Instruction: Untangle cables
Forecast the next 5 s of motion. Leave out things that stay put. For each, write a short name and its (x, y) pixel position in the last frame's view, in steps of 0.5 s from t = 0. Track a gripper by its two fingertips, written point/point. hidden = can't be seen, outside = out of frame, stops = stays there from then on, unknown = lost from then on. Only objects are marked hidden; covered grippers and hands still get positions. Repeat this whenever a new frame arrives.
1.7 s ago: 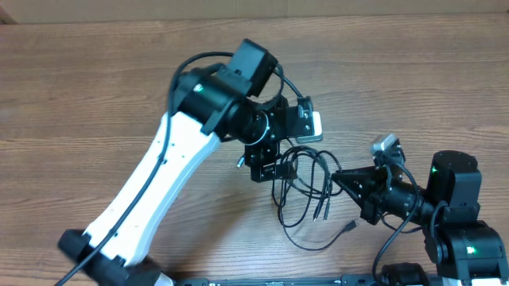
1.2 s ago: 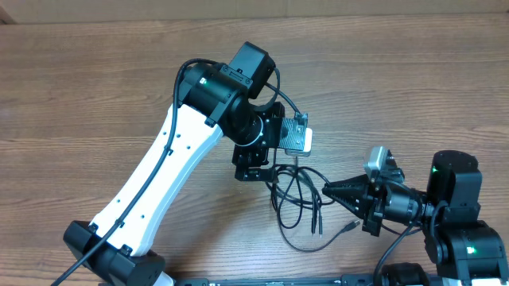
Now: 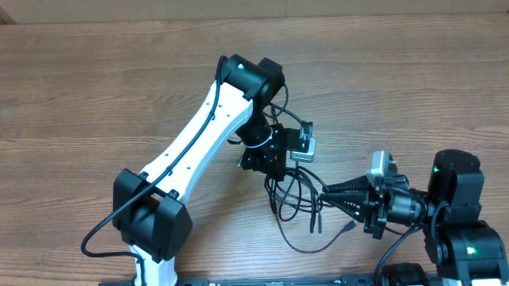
thin black USB cable: (305, 210) (308, 183) (312, 165) (313, 160) (309, 160) (306, 160) (302, 166) (305, 174) (304, 167) (304, 159) (307, 161)
black cable with silver plugs: (291, 189) (298, 167) (304, 154) (307, 153) (311, 150) (313, 149) (308, 152) (307, 160) (309, 157) (305, 150) (309, 153)
short black cable: (296, 198) (307, 171) (316, 155) (320, 153) (319, 149) (317, 146) (309, 148) (308, 157) (308, 157) (310, 152) (312, 155)
robot's left gripper: (282, 179)/(282, 179) (302, 147)/(302, 148) (316, 145)/(316, 146) (322, 145)/(322, 145) (314, 125)/(314, 125) (306, 123)/(306, 123) (293, 122)/(293, 122) (308, 143)/(308, 143) (313, 149)/(313, 149) (318, 147)/(318, 147) (318, 146)/(318, 146)
robot's right gripper: (322, 195)/(323, 190) (320, 204)/(331, 174) (321, 203)/(333, 176) (322, 202)/(335, 177) (323, 201)/(335, 178) (320, 205)/(338, 173) (322, 180)/(345, 153) (324, 164)/(345, 148) (334, 154)/(361, 152) (333, 157)/(361, 153) (326, 158)/(350, 143)

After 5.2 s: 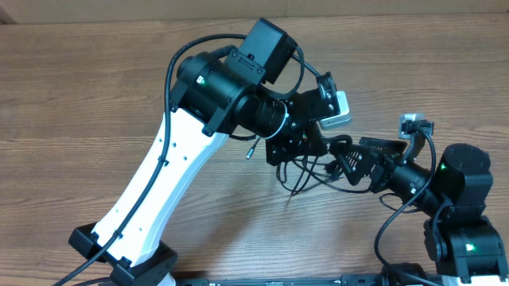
thin black USB cable: (309, 164) (302, 164) (297, 150) (271, 132) (255, 129) (253, 137) (257, 142) stops
black cable with silver plugs: (313, 157) (320, 151) (308, 128) (301, 121) (297, 120) (299, 121) (319, 131) (332, 138) stops
short black cable: (313, 159) (316, 155) (308, 109) (252, 64) (222, 51) (223, 65) (261, 115) (286, 145) stops
robot's left gripper: (326, 153)/(326, 153) (343, 151)/(343, 152) (320, 99)/(320, 99) (253, 22)/(253, 22) (218, 24)/(218, 24) (211, 49)/(211, 49) (260, 47)/(278, 55) (255, 67)/(275, 74) (203, 71)/(232, 75) (186, 69)/(222, 73) (183, 69)/(226, 73)
robot's right gripper: (334, 144)/(361, 140) (342, 139)/(370, 156) (345, 145)/(375, 163) (349, 145)/(380, 164) (369, 144)/(398, 171) (391, 142)/(414, 176) (389, 142)/(412, 176) (387, 144)/(413, 177) (360, 138)/(390, 161) (323, 141)/(349, 152) (279, 148)/(307, 143)

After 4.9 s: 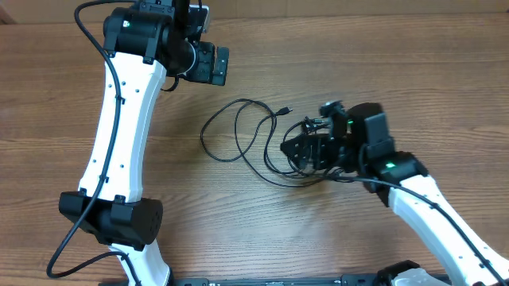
robot's right gripper: (284, 147)/(312, 142) (277, 143)/(304, 137) (254, 159)/(281, 148) (256, 162)/(270, 156) (265, 158)/(265, 158) (274, 137)/(274, 137) (364, 106)/(364, 106) (280, 143)/(319, 134) (278, 119)/(311, 107) (275, 113)/(305, 94) (282, 124)/(310, 106)

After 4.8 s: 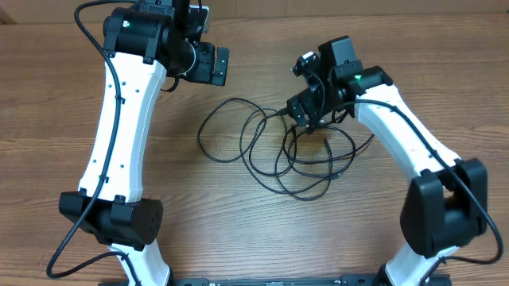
thin black USB cable: (261, 149) (261, 149) (261, 149) (261, 150) (260, 150) (248, 142) stops
short black cable: (280, 145) (280, 145) (279, 145) (276, 148) (287, 144) (301, 107) (353, 64) (422, 93) (478, 136) (481, 161) (483, 182)
robot's right gripper: (290, 111)/(320, 92) (275, 126)/(300, 109) (272, 129)/(290, 118) (274, 128)/(274, 128) (282, 106)/(282, 106) (303, 56)/(303, 56) outside outside outside outside outside

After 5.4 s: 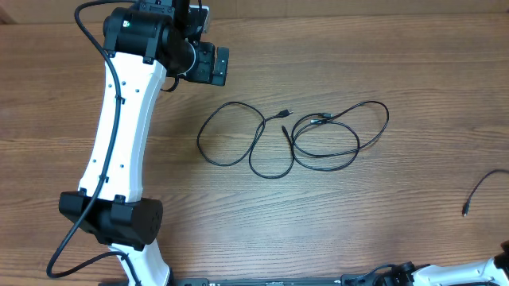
black cable with silver plugs: (339, 136) (339, 136) (339, 136) (339, 136) (339, 136) (348, 135) (391, 106) (424, 78) (461, 65) (497, 119) (485, 135)
robot's right gripper: outside outside (462, 85)/(490, 112) (385, 98)/(416, 111) (362, 131)/(369, 133) (380, 119)/(380, 119) (427, 49)/(427, 49) outside outside outside outside

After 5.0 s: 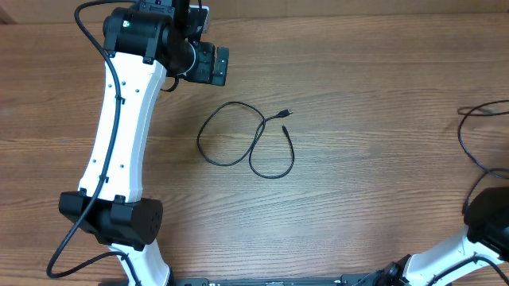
thin black USB cable: (246, 141) (246, 141) (246, 141) (246, 141) (246, 141) (246, 141) (246, 141) (245, 141) (250, 141) (274, 137) (355, 60)
robot's right gripper: outside outside (499, 119)/outside (420, 85)/(446, 108) (316, 85)/(346, 91) (259, 111)/(288, 112) (245, 127)/(269, 129) (250, 125)/(263, 126) (261, 127)/(261, 127) (289, 120)/(289, 120) (383, 26)/(383, 26)

